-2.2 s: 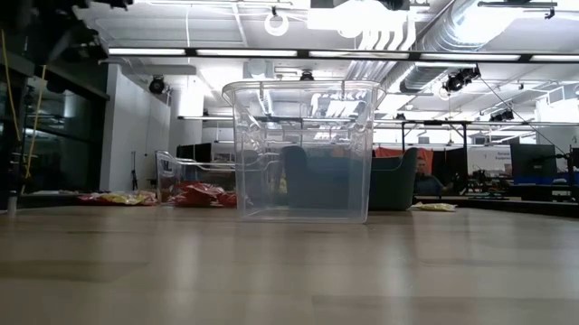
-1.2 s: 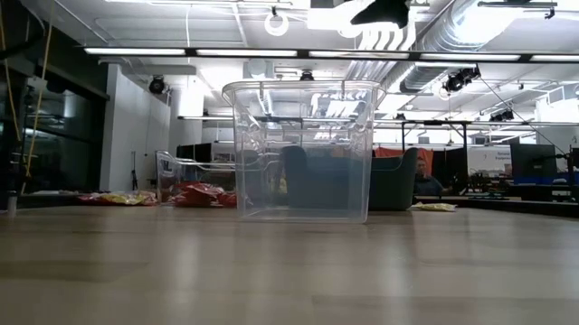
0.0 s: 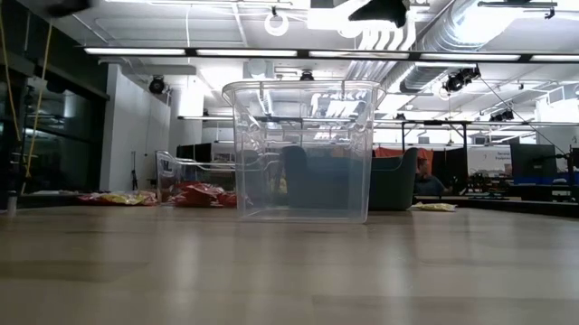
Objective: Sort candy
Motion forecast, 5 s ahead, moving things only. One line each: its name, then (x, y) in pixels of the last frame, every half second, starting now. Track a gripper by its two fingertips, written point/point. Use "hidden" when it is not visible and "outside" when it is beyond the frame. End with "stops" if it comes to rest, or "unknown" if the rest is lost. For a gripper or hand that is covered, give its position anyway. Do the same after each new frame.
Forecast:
red candy packet: (65, 7) hidden hidden hidden (240, 106) (226, 172) (226, 193) stops
robot's left gripper: outside outside outside outside (230, 124)/(230, 124) (231, 148)/(237, 146) (248, 63)/(254, 48) outside outside outside outside
robot's right gripper: outside/(349, 20) outside outside outside outside outside outside outside outside stops

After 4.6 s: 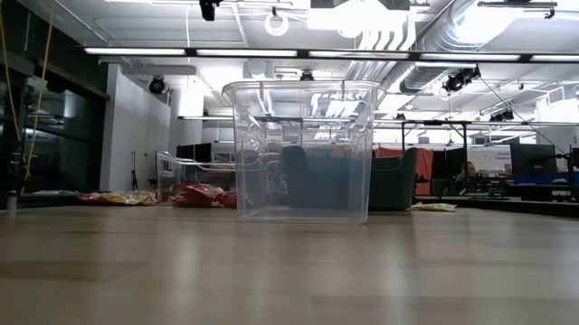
red candy packet: hidden hidden hidden hidden hidden hidden (147, 20) (278, 2) hidden hidden (270, 11)
robot's right gripper: outside outside outside outside outside/(345, 11) outside/(347, 15) outside/(347, 15) outside outside stops

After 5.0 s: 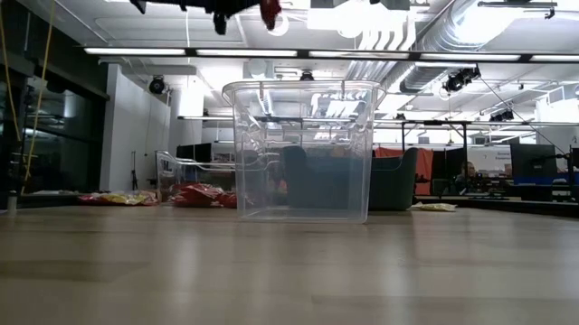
red candy packet: (270, 11) (214, 121) (225, 181) (226, 189) stops
robot's left gripper: outside (220, 113)/(220, 113) (213, 144)/(220, 142) (176, 101)/(190, 99) (94, 157)/(112, 162) (115, 182)/(117, 182) (125, 197)/(125, 197) (149, 168)/(149, 168) (107, 164)/(112, 165) (90, 175)/(115, 176) (88, 197)/(114, 199)

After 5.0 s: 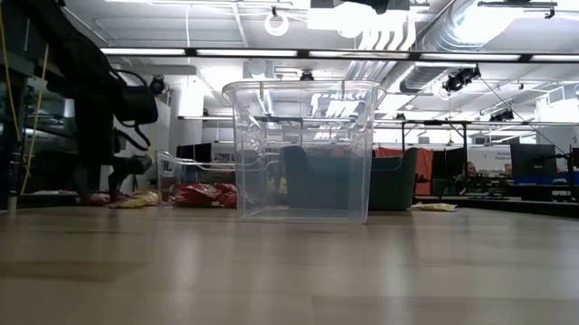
red candy packet: (95, 200) (102, 174) (141, 94) (189, 1) hidden (233, 26) (223, 124) (219, 148) (216, 173) (214, 182) (215, 183)
robot's left gripper: (88, 197)/(114, 199) (102, 189)/(104, 190) (149, 102)/(150, 102) outside outside (237, 31)/(237, 30) (220, 127)/(225, 125) (211, 144)/(225, 138) (138, 122)/(155, 123) (112, 166)/(128, 168) (114, 178)/(133, 180)
robot's right gripper: outside outside outside/(335, 2) outside outside outside outside outside stops

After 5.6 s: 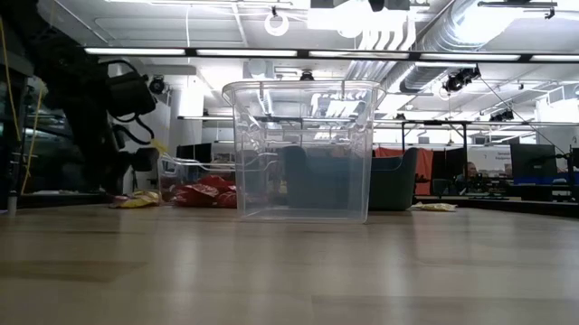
red candy packet: (227, 194) (227, 194) (227, 194) (227, 194) (227, 194) (227, 194) (227, 194) (244, 196) (252, 197) stops
red candy packet: (227, 190) (227, 190) (227, 190) (227, 190) (227, 190) (227, 190) (227, 190) (242, 190) (250, 191) stops
red candy packet: (215, 183) (215, 183) (215, 183) (215, 183) (215, 183) (215, 183) (215, 183) (228, 183) (234, 185) stops
yellow and purple candy packet: (133, 202) (133, 202) (133, 202) (139, 204) (154, 206) (154, 206) (154, 206) (155, 206) (167, 209) (158, 214) (157, 214)
low clear bin of red candy: (220, 181) (220, 181) (220, 181) (220, 181) (220, 181) (220, 181) (220, 181) (239, 181) (249, 181) stops
dark teal bin: (349, 181) (349, 181) (349, 181) (349, 181) (349, 181) (349, 181) (349, 181) (369, 181) (384, 181) stops
yellow candy packet: (434, 207) (434, 207) (434, 207) (434, 207) (434, 207) (434, 207) (434, 207) (445, 206) (459, 206) stops
robot's left gripper: (121, 192)/(122, 192) (134, 186)/(134, 186) (126, 203)/(126, 203) (127, 208)/(127, 208) (133, 169)/(133, 169) (139, 178)/(139, 178) (147, 190)/(147, 190) (162, 211)/(162, 211) (167, 220)/(167, 220) (160, 199)/(160, 199) (197, 85)/(197, 83)

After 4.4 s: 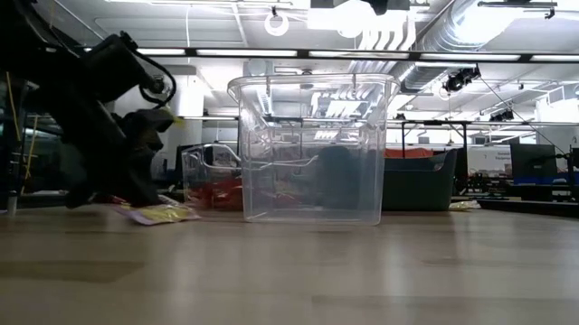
red candy packet: (134, 205) (138, 206) (138, 206) (138, 206) (140, 208) (161, 116) (199, 55) (234, 16) (245, 36) (242, 52) (250, 41)
robot's left gripper: (156, 216)/(156, 216) (179, 130)/(179, 129) (180, 62)/(176, 49) (168, 168)/(149, 167) (157, 213)/(140, 221) (168, 113)/(168, 113) outside (238, 11)/(238, 11) (240, 35)/(247, 33) (227, 54)/(240, 46) (239, 51)/(250, 36)
robot's right gripper: outside outside outside outside outside outside outside outside outside outside outside/(291, 6)

